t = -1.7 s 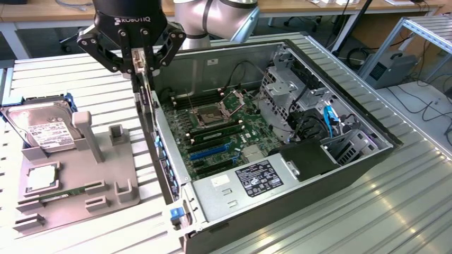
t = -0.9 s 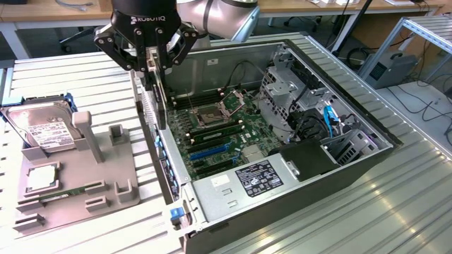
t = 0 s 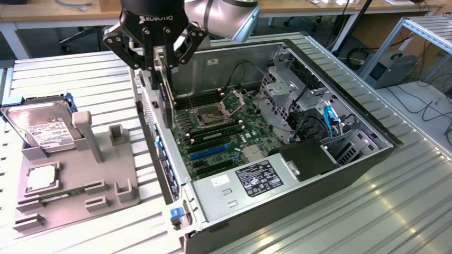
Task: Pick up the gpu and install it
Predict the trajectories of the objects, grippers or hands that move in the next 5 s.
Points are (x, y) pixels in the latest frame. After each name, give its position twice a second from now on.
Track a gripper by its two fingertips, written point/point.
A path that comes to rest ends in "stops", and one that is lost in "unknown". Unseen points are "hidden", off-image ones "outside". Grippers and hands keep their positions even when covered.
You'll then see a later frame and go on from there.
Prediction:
graphics card with black fan: (165, 90) (165, 90) (167, 90) (169, 89) (171, 89) (174, 89) (176, 89) (178, 88) (181, 88) stops
gripper: (167, 85)/(157, 86) (168, 84)/(158, 86) (170, 84)/(159, 86) (171, 84)/(161, 85) (173, 84)/(163, 86) (176, 84)/(166, 85) (178, 84)/(168, 85) (181, 84)/(170, 85) (183, 83)/(173, 85) stops

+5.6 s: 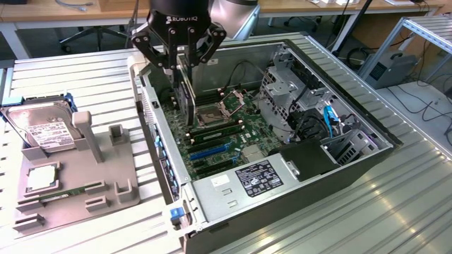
graphics card with black fan: (186, 87) (188, 87) (190, 87) (192, 87) (194, 87) (196, 87) (199, 87) (201, 87) (204, 87) (206, 87) (208, 86)
gripper: (187, 83)/(177, 84) (188, 83)/(178, 84) (190, 83)/(180, 84) (192, 83)/(182, 84) (195, 82)/(185, 84) (198, 82)/(188, 84) (201, 82)/(191, 83) (203, 82)/(193, 83) (204, 82)/(195, 83) stops

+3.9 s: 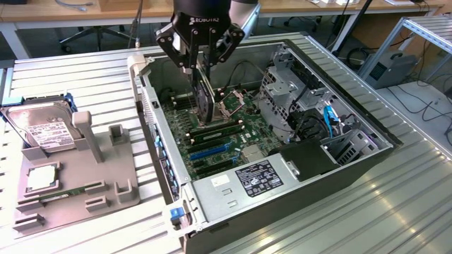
graphics card with black fan: (203, 87) (206, 87) (208, 86) (210, 86) (212, 86) (215, 86) (217, 86) (219, 86) (222, 85) (224, 85) (226, 85)
gripper: (204, 82)/(195, 83) (206, 82)/(196, 83) (207, 82)/(198, 83) (210, 82)/(201, 83) (212, 82)/(203, 83) (215, 82)/(206, 83) (217, 81)/(208, 83) (219, 81)/(210, 83) (221, 81)/(212, 83) stops

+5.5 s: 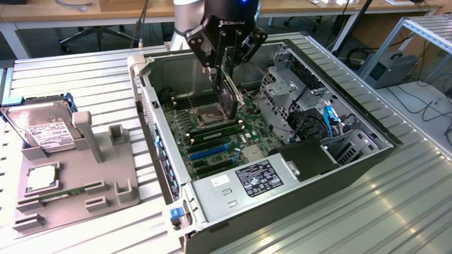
graphics card with black fan: (227, 85) (230, 85) (233, 85) (235, 85) (237, 84) (239, 84) (241, 84) (243, 83) (246, 83) (248, 83) (250, 83)
gripper: (226, 81)/(217, 83) (229, 81)/(220, 82) (231, 81)/(222, 82) (233, 81)/(225, 82) (235, 81)/(227, 82) (237, 81)/(229, 82) (240, 81)/(232, 82) (242, 81)/(234, 82) (244, 81)/(236, 82) (246, 81)/(238, 82) (249, 80)/(241, 81)

